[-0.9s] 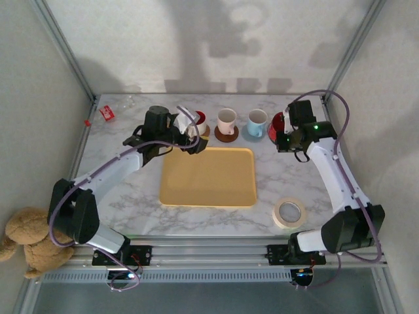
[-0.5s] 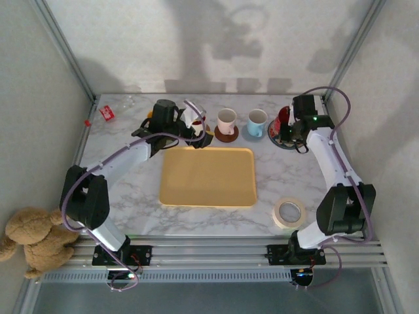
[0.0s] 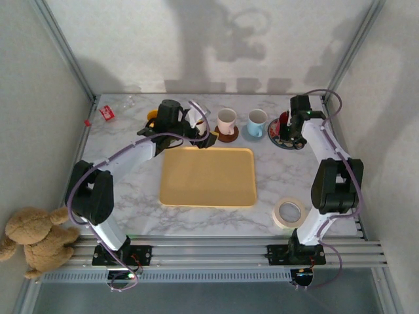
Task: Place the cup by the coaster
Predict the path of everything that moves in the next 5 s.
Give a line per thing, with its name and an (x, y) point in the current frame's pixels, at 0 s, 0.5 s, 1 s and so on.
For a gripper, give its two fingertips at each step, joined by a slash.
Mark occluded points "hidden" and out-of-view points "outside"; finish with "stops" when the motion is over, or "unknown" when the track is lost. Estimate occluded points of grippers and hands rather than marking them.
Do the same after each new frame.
robot's left gripper: (204, 119)/(217, 135) (207, 119)/(220, 135) (209, 119)/(222, 134) (209, 119)/(222, 134) (210, 118)/(223, 133) (210, 119)/(223, 134) (210, 119)/(223, 134) (212, 120)/(225, 135) (211, 120)/(224, 135) (203, 100)/(221, 117) (134, 106)/(162, 112)
robot's right gripper: (285, 139)/(288, 140) (287, 138)/(290, 139) (287, 136)/(290, 136) (287, 136)/(289, 137) (287, 137)/(290, 137) (287, 138)/(290, 139) (286, 137)/(292, 139) (282, 136)/(295, 140) (282, 130)/(303, 137) (290, 115)/(314, 122) (285, 132)/(309, 135)

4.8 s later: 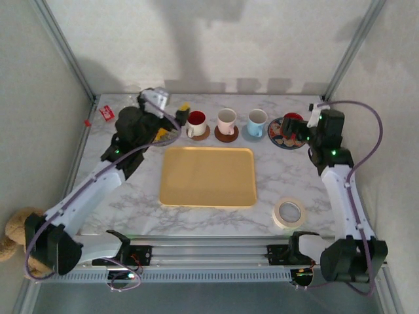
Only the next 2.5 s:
robot's left gripper: (160, 91)/(186, 103) (112, 143)/(137, 138) (108, 154)/(131, 146) (112, 150)/(135, 144) stops
robot's right gripper: (288, 121)/(312, 126) (281, 147)/(303, 150) (282, 156)/(303, 162) (281, 151)/(302, 156) (273, 153)/(294, 154) (272, 152)/(293, 153)

